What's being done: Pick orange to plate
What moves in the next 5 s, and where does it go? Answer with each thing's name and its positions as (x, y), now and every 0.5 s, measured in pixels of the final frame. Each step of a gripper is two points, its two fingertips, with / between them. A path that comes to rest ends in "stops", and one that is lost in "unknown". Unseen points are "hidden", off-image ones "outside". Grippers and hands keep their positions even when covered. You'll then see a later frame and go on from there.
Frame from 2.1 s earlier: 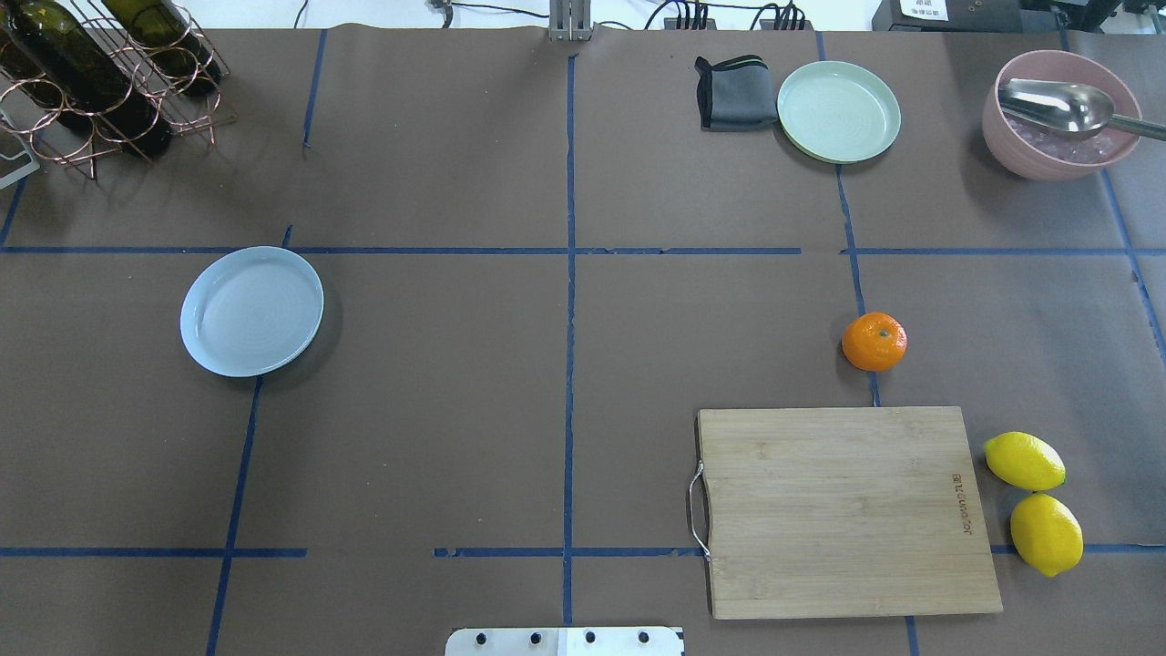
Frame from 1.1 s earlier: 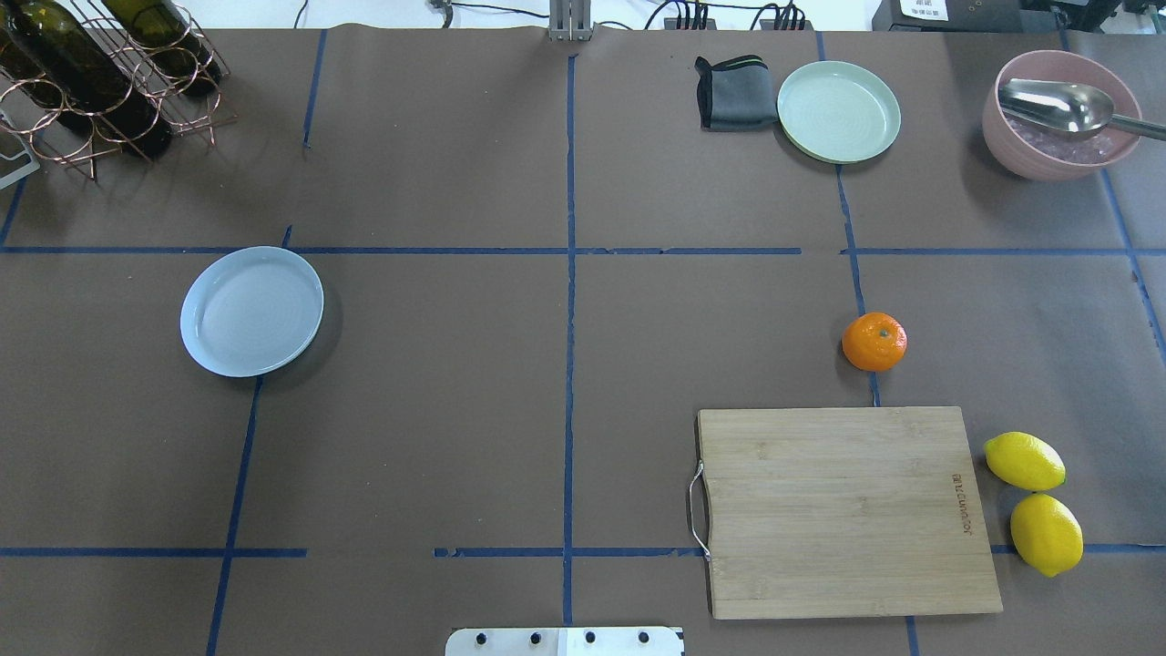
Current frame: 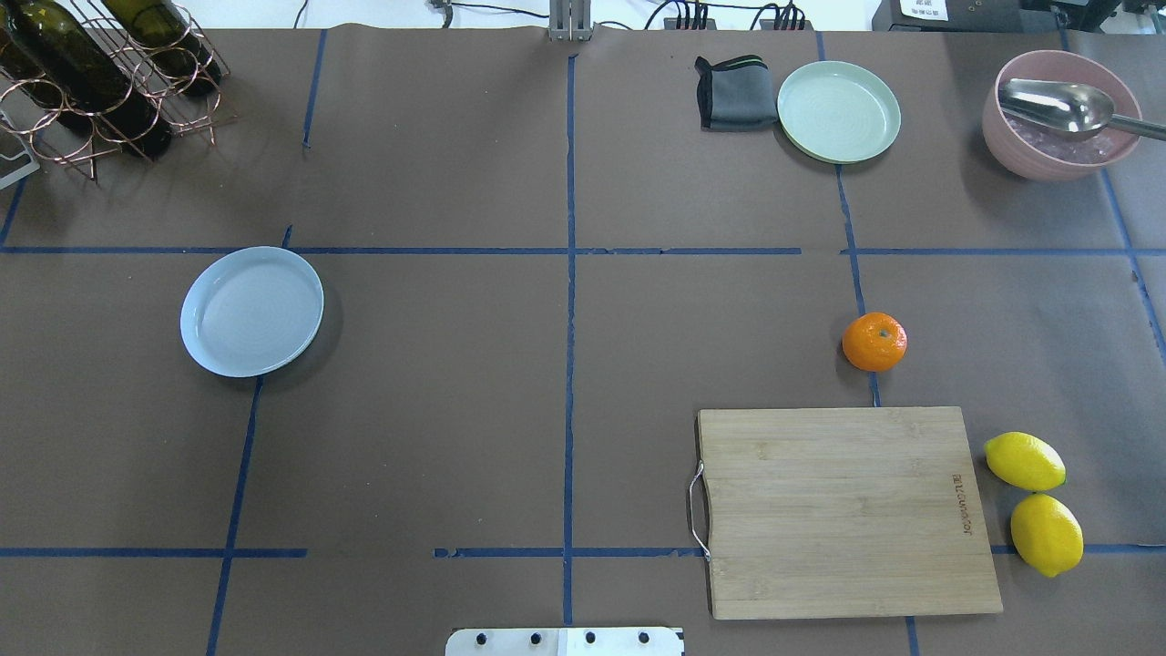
light blue plate: (251, 312) (251, 312) (251, 312) (251, 312) (254, 310) (268, 304) (316, 285) (436, 273) (551, 312) stops
left gripper: outside outside (173, 294)/(172, 307) (198, 304)/(196, 317) (206, 306)/(204, 316) (211, 302)/(209, 310) (254, 279)/(252, 287) (377, 266)/(375, 273) (502, 294)/(500, 303) (518, 287)/(514, 304) (454, 254)/(450, 275)

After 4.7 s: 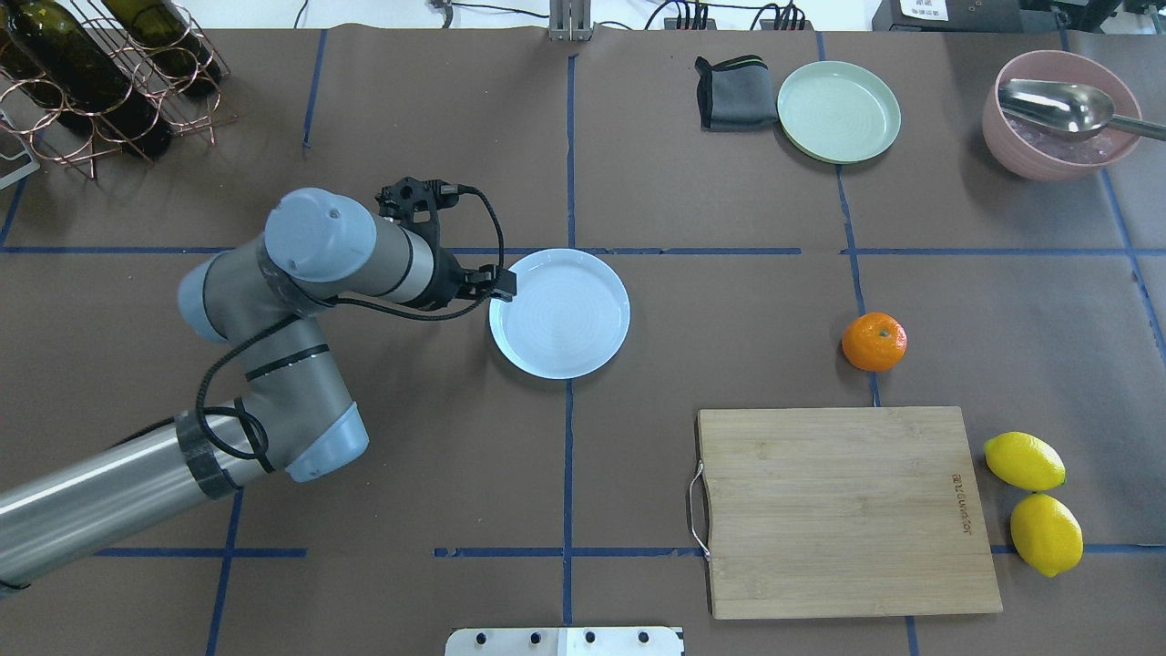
orange: (874, 343) (874, 343) (874, 343) (874, 343) (874, 343) (874, 343) (874, 343) (874, 343) (874, 343) (874, 343) (836, 336)
left gripper: (516, 277)/(512, 297) (415, 239)/(410, 261) outside outside outside outside outside outside outside outside outside
right gripper: outside outside outside (1058, 213)/(1069, 186) (1053, 212)/(1064, 184) (999, 227)/(1006, 201) (948, 258)/(950, 234) (903, 294)/(900, 271) (857, 329)/(850, 309) (839, 346)/(829, 326) (805, 340)/(803, 322)

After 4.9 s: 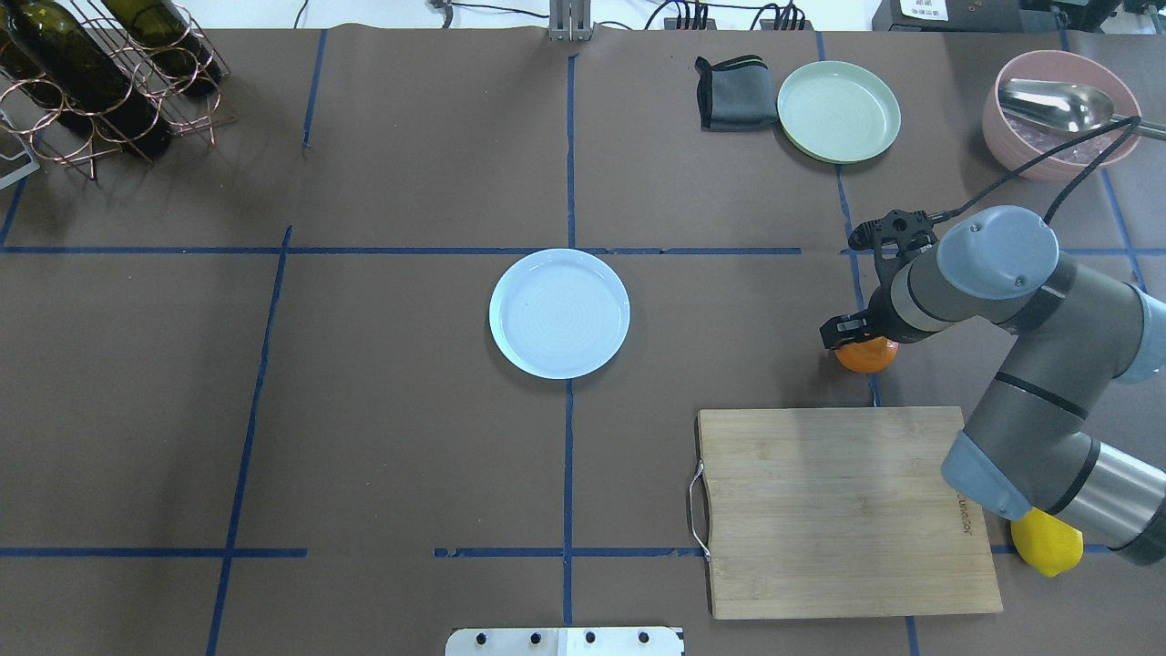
orange: (865, 343) (737, 314) (612, 287) (579, 300) (557, 308) stops
right gripper: (834, 348)/(825, 328) (708, 313)/(731, 302) (585, 280)/(640, 278) (550, 295)/(605, 292) (525, 304)/(585, 301) (528, 270)/(595, 266) outside outside outside outside outside

